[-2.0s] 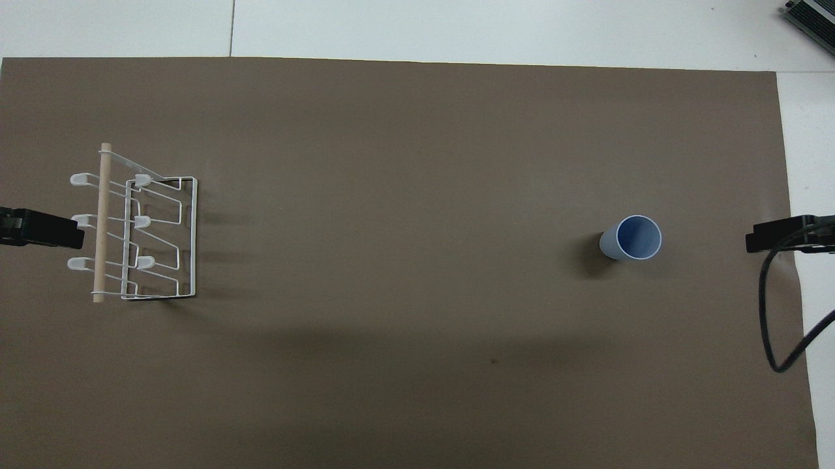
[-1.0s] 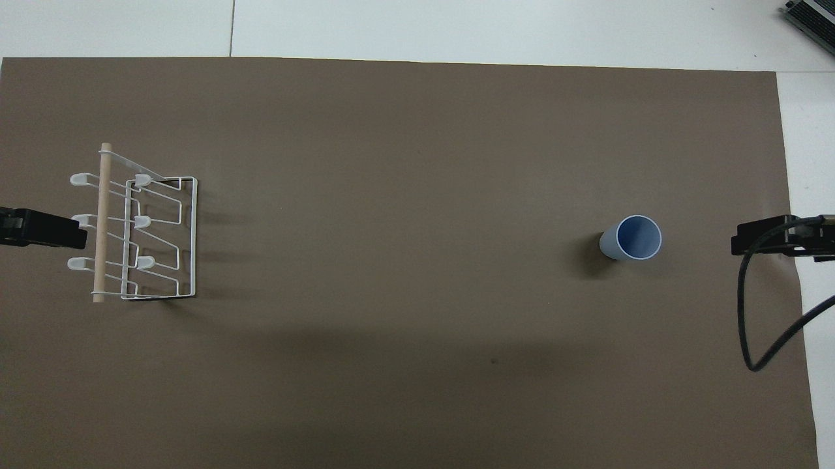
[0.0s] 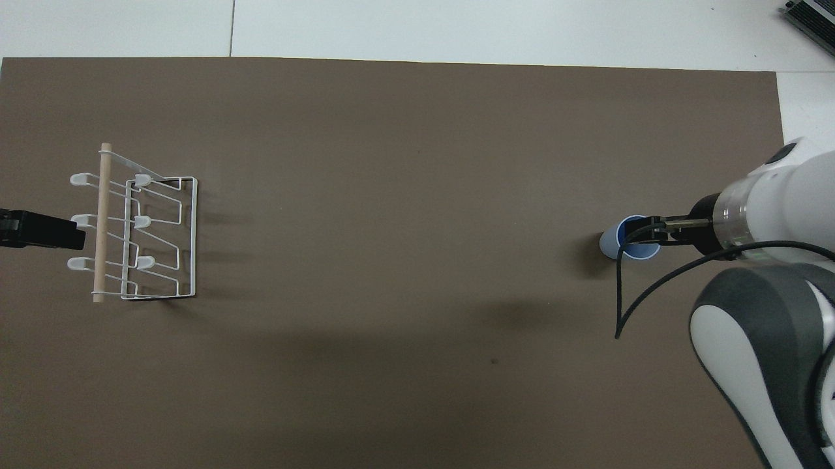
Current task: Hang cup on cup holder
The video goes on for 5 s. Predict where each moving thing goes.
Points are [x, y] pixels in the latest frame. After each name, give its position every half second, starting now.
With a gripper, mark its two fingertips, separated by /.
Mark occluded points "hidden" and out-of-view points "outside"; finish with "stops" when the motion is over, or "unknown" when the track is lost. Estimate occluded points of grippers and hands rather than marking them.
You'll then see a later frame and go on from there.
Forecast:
light blue cup: [631, 238] [631, 238] [631, 238] [631, 238] [631, 238] [631, 238] [630, 234] [641, 227] [663, 216] [690, 216] [613, 215]
robot's left gripper: [76, 238]/outside [76, 238]/outside [84, 239]/[8, 233] [87, 240]/[10, 233] [87, 240]/[10, 233] [87, 240]/[10, 233] [87, 240]/[10, 233] [87, 240]/[10, 233] [79, 242]/[2, 236] [81, 245]/[5, 238] [119, 250]/[48, 234]
robot's right gripper: [693, 240]/[631, 239] [659, 234]/[604, 233] [639, 227]/[588, 226] [632, 230]/[583, 229] [630, 237]/[581, 236] [625, 233]/[585, 232] [610, 232]/[606, 232] [616, 229]/[613, 229] [665, 217]/[662, 217] [648, 222]/[644, 223] [573, 212]/[570, 212]

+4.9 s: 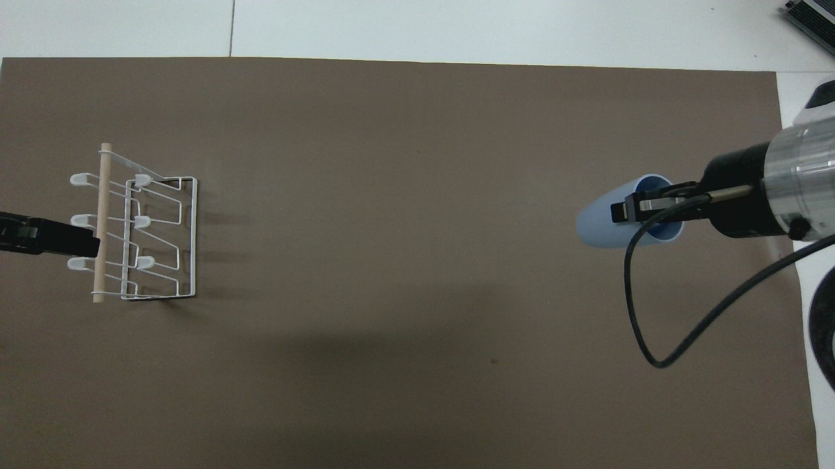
light blue cup: [630, 212] [511, 229] [430, 246] [373, 257] [347, 262] [346, 261] [346, 259] [346, 259] [347, 260] [347, 260] [335, 259]
robot's left gripper: [111, 249]/[38, 235] [178, 251]/[123, 206] [245, 262]/[213, 196] [298, 291]/[285, 212] [337, 303]/[324, 226] [333, 306]/[320, 231] [334, 301]/[320, 228] [335, 286]/[321, 229] [336, 286]/[322, 230] [338, 288]/[323, 233] [325, 288]/[312, 234]
robot's right gripper: [585, 210]/[582, 211] [499, 233]/[496, 233] [389, 252]/[386, 251] [348, 250]/[345, 249] [340, 246]/[337, 244] [339, 247]/[336, 245] [340, 245]/[337, 243] [341, 245]/[337, 243] [342, 244]/[338, 242] [357, 240]/[340, 229] [384, 232]/[355, 215]

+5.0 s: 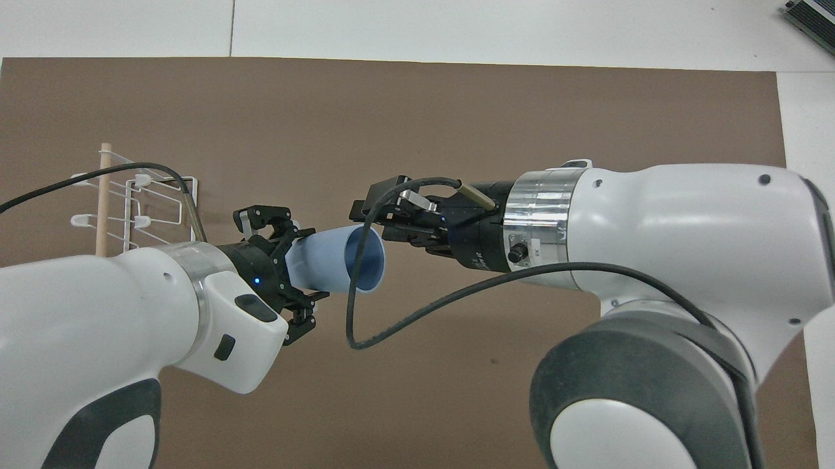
light blue cup: [335, 259] [251, 259] [154, 227] [108, 204] [88, 175] [88, 171] [95, 165] [104, 166] hidden hidden hidden
robot's left gripper: [324, 288]/[311, 234] [240, 288]/[232, 236] [142, 253]/[138, 200] [63, 220]/[68, 166] [72, 201]/[78, 150] [81, 192]/[92, 145] [86, 183]/[98, 138] [83, 178]/[96, 133] [87, 185]/[103, 128] [93, 196]/[95, 134] [129, 228]/[92, 172]
robot's right gripper: [384, 232]/[355, 215] [471, 227]/[442, 229] [574, 229]/[542, 245] [716, 230]/[678, 246] [779, 260]/[739, 268] [778, 277]/[731, 283] [785, 278]/[727, 285] [800, 276]/[722, 285] [808, 278]/[727, 288] stops

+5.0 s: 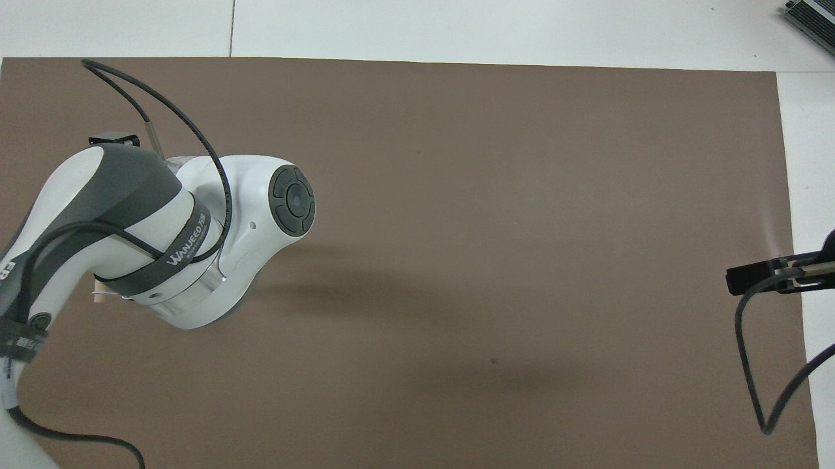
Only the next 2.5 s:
robot's left gripper: [129, 228]/[92, 172] [150, 248]/[91, 207] [136, 259]/[65, 239] [114, 262]/[41, 256] [78, 244]/[3, 243] [61, 222]/outside

